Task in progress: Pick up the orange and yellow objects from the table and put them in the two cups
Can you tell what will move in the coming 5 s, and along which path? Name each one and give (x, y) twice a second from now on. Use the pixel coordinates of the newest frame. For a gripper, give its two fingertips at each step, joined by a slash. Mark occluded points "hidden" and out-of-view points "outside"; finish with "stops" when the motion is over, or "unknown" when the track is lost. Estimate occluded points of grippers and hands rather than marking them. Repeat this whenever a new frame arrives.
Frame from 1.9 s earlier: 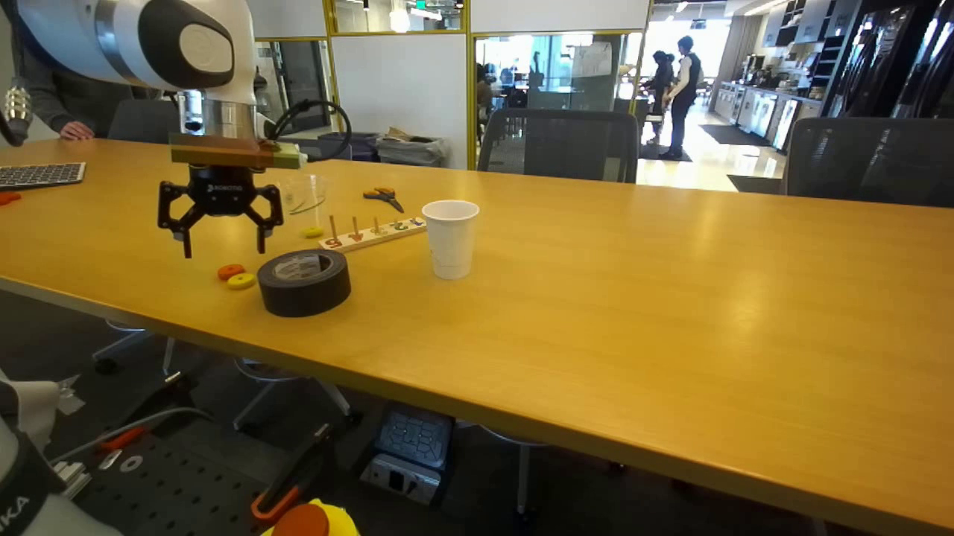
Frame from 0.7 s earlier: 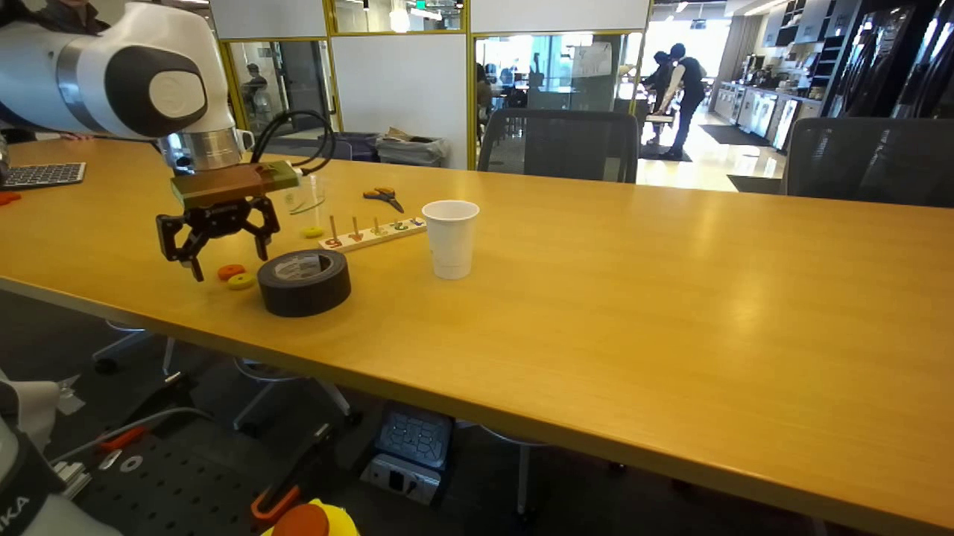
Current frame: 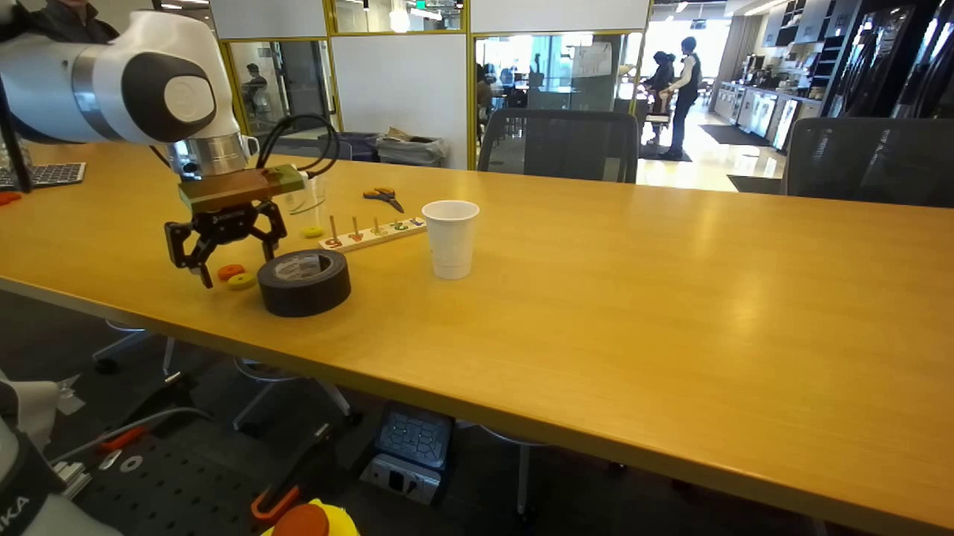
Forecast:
yellow ring: (241, 280) (248, 273) (255, 267) (263, 257) (295, 196) (307, 178) (304, 172) (311, 216) (313, 226) stops
gripper: (268, 264)/(211, 284) (273, 269)/(216, 289) (264, 276)/(235, 286) (277, 257)/(252, 265) (313, 189)/(291, 196) (321, 178)/(299, 183) (315, 173)/(294, 176) (325, 174)/(289, 178) (328, 165)/(279, 170) (287, 174)/(236, 179) (256, 227)/(212, 229)

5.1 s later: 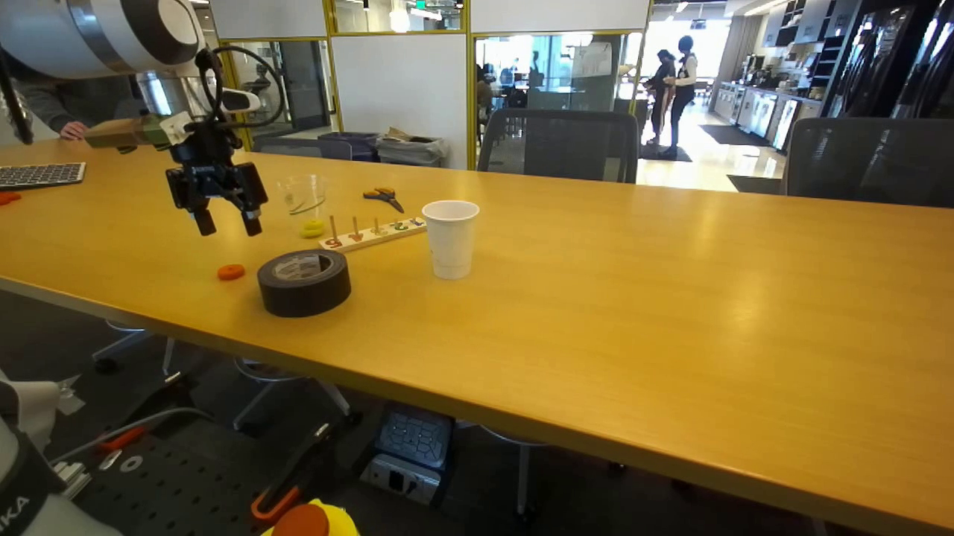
orange ring: (231, 271) (231, 271) (231, 271) (232, 271) (233, 272) (236, 272) (264, 264) (327, 203) (402, 180) (440, 179) hidden
gripper: (255, 232)/(212, 233) (251, 259)/(212, 250) (253, 273)/(212, 261) (256, 279)/(214, 268) (258, 277)/(215, 267) (252, 276)/(229, 271) (280, 264)/(260, 264) (342, 202)/(324, 204) (424, 180)/(407, 181) (459, 181)/(441, 182) (461, 187)/(444, 188)

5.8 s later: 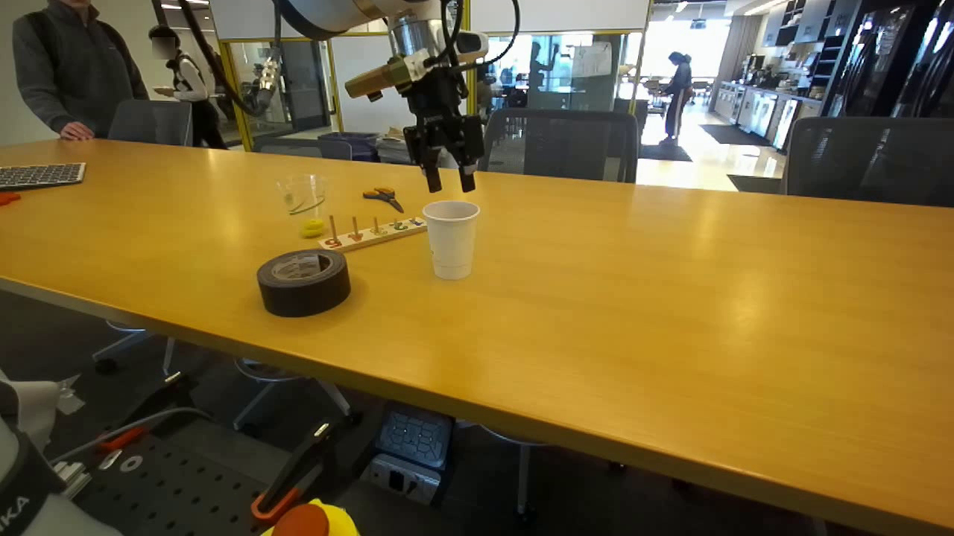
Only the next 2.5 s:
gripper: (469, 191)/(438, 192) (458, 177)/(416, 182) (403, 125)/(352, 135) (361, 78)/(289, 89) (315, 62)/(229, 66) (305, 71)/(221, 70)

